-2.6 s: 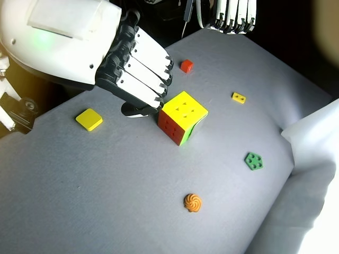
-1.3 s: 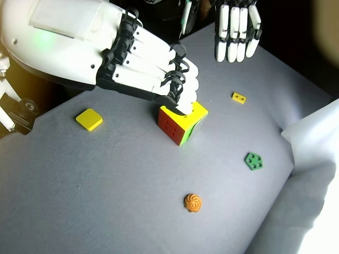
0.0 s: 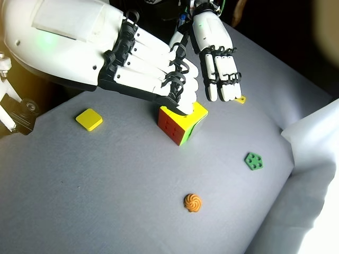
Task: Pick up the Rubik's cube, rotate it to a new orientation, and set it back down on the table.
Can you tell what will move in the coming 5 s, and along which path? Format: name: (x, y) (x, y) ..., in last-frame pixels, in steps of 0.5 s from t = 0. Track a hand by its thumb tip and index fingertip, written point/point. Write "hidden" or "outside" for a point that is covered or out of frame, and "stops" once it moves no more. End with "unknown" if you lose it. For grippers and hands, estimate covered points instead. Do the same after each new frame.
right robot hand: (169, 56)/(213, 100) (171, 66)/(211, 110) (173, 76)/(210, 120) (174, 84)/(208, 129) (174, 88)/(208, 134) (174, 92)/(207, 138) (175, 93)/(209, 139) stops

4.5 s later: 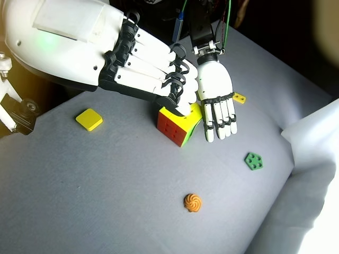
left robot hand: (147, 76)/(195, 75) (147, 76)/(195, 75) (147, 76)/(195, 75) (147, 76)/(195, 75) (147, 76)/(196, 74) (148, 75)/(196, 74) (153, 66)/(203, 64) (154, 63)/(204, 69) (149, 75)/(191, 79) (141, 89)/(175, 90) (141, 89)/(176, 90)
right robot hand: (175, 95)/(210, 141) (175, 95)/(211, 141) (175, 95)/(210, 141) (174, 96)/(206, 139) (175, 96)/(198, 130) (176, 96)/(198, 129) (177, 95)/(201, 130) (180, 93)/(209, 130) (180, 91)/(209, 130) (178, 90)/(208, 130) (175, 90)/(205, 131)

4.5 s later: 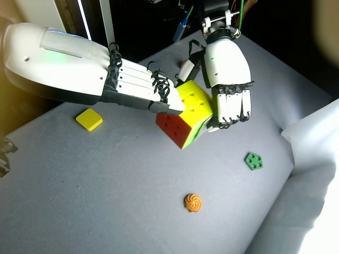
Rubik's cube: (185, 114) (181, 115) (177, 116) (175, 116) (174, 116) (174, 116) (174, 116) (174, 116) (176, 116) (178, 116) (180, 117)
left robot hand: (141, 89)/(175, 90) (141, 89)/(176, 90) (141, 89)/(177, 90) (135, 88)/(171, 88) (131, 90)/(164, 91) (129, 93)/(160, 95) (129, 94)/(159, 95) (128, 94)/(158, 95) (127, 95)/(153, 100) (125, 96)/(149, 101) (126, 95)/(149, 100)
right robot hand: (178, 90)/(208, 130) (175, 90)/(205, 131) (172, 91)/(202, 133) (169, 91)/(199, 134) (168, 92)/(198, 134) (168, 92)/(198, 134) (168, 92)/(197, 134) (168, 92)/(197, 134) (169, 92)/(198, 134) (171, 92)/(202, 134) (173, 92)/(204, 133)

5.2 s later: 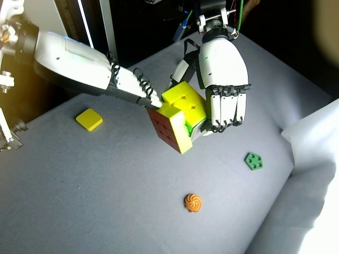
left robot hand: (131, 89)/(157, 96) (129, 88)/(154, 95) (129, 89)/(152, 96) (128, 90)/(151, 98) (129, 92)/(152, 101) (129, 94)/(154, 104) (130, 96)/(156, 106) (132, 100)/(155, 108) (137, 90)/(162, 98) (145, 74)/(175, 80) (142, 81)/(172, 86)

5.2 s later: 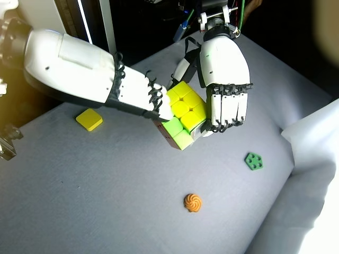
Rubik's cube: (180, 115) (180, 115) (179, 115) (179, 115) (179, 115) (179, 116) (178, 117) (176, 118) (175, 119) (173, 119) (171, 127)
left robot hand: (137, 92)/(167, 94) (134, 90)/(162, 88) (134, 90)/(161, 87) (133, 88)/(160, 84) (133, 83)/(159, 80) (135, 93)/(167, 93) (138, 106)/(178, 110) (138, 108)/(179, 112) stops
right robot hand: (173, 91)/(203, 134) (172, 91)/(203, 134) (172, 91)/(202, 134) (172, 91)/(202, 134) (172, 91)/(203, 134) (172, 91)/(202, 135) (171, 93)/(200, 135) (170, 96)/(196, 137) (169, 99)/(192, 138) (168, 99)/(190, 138) (166, 106)/(195, 146)

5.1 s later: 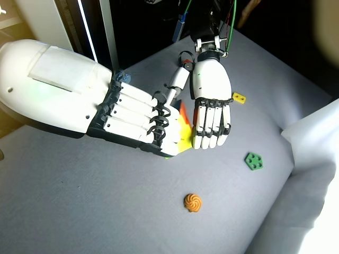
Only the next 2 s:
Rubik's cube: (171, 129) (183, 115) (182, 107) stops
left robot hand: (138, 110)/(179, 114) (137, 109)/(178, 114) (139, 97)/(174, 98) (145, 81)/(176, 83) (153, 83)/(182, 88)
right robot hand: (166, 107)/(197, 148) (151, 97)/(203, 146) (157, 76)/(217, 130) (156, 47)/(218, 107) (157, 26)/(223, 88)

